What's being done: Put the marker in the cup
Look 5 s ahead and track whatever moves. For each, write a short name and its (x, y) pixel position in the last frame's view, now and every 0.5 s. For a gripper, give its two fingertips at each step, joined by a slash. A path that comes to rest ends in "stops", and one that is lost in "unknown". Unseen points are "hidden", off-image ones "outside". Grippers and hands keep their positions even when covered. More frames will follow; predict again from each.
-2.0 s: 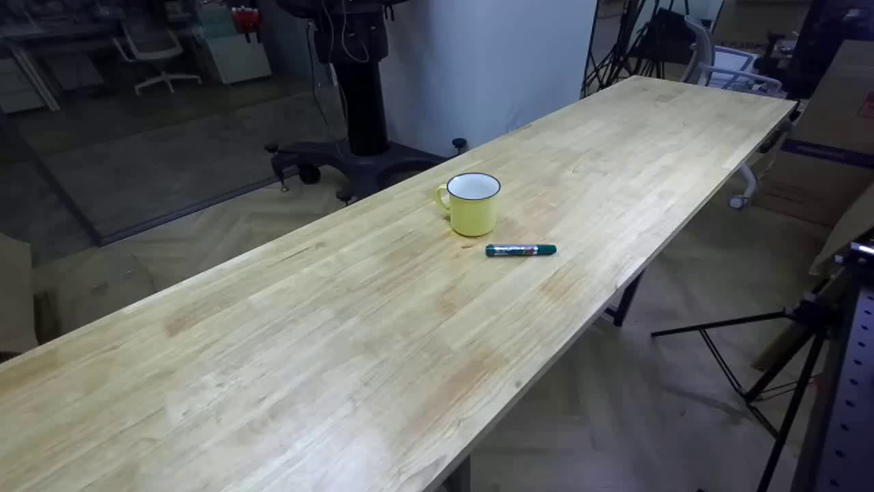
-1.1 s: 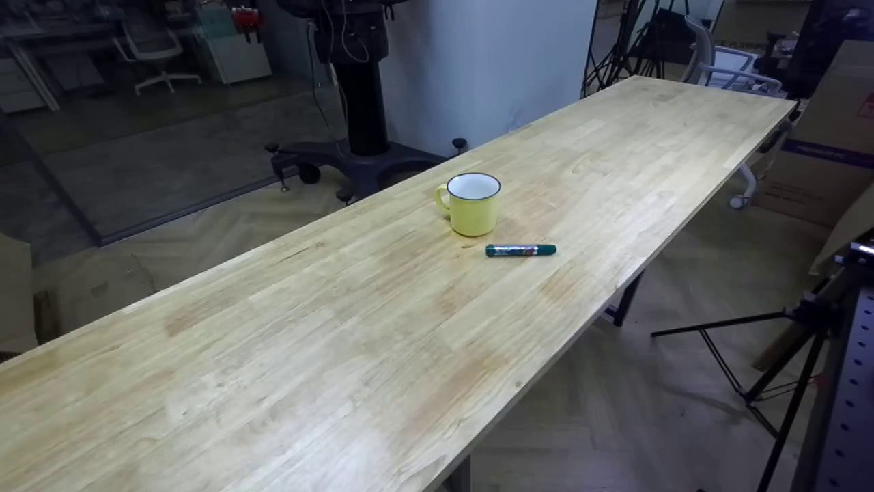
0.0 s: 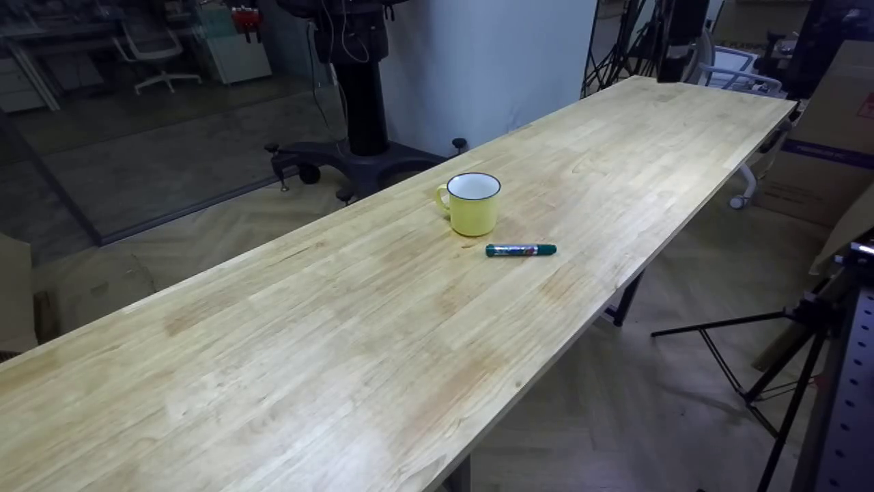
gripper: (661, 55)/(667, 77) (609, 85)/(614, 113) (571, 92)/(570, 125) (529, 157)/(519, 189) (532, 172)/(525, 203) (543, 187)/(541, 216) (536, 205)/(539, 235) (523, 223)/(529, 256) (516, 237)/(518, 258) (509, 250)/(509, 258) (498, 246)/(497, 253)

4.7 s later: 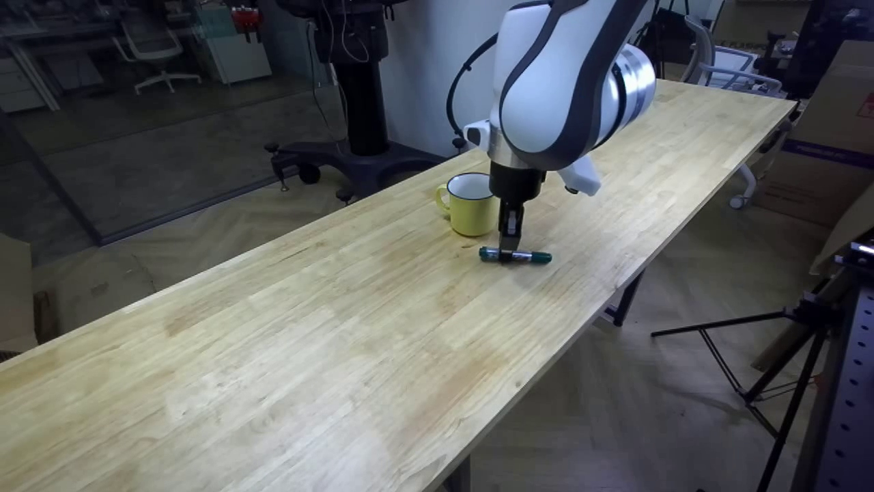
green marker: (515, 256) (503, 224) (498, 195) (498, 167) (492, 145) (467, 142) (446, 140) (453, 145) (460, 149) stops
gripper: (506, 251)/(505, 258) (490, 229)/(490, 236) (497, 173)/(496, 179) (501, 167)/(499, 173) (489, 134)/(485, 140) (464, 137)/(458, 142) (440, 131)/(433, 137) (446, 143)/(439, 148) (460, 140)/(453, 145) stops

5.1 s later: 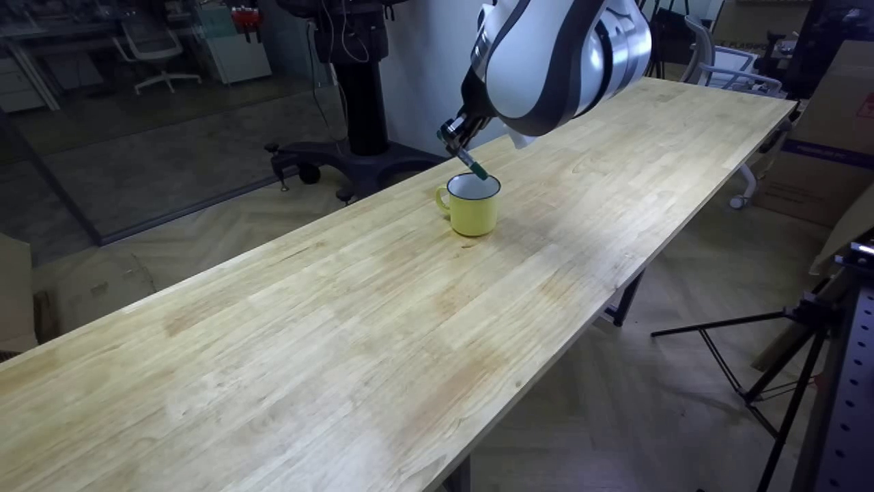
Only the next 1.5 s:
green marker: (463, 154) (466, 156) (466, 197) (473, 196)
gripper: (459, 145)/(452, 151) (461, 145)/(451, 153) (468, 137)/(442, 157) (472, 142)/(441, 166)

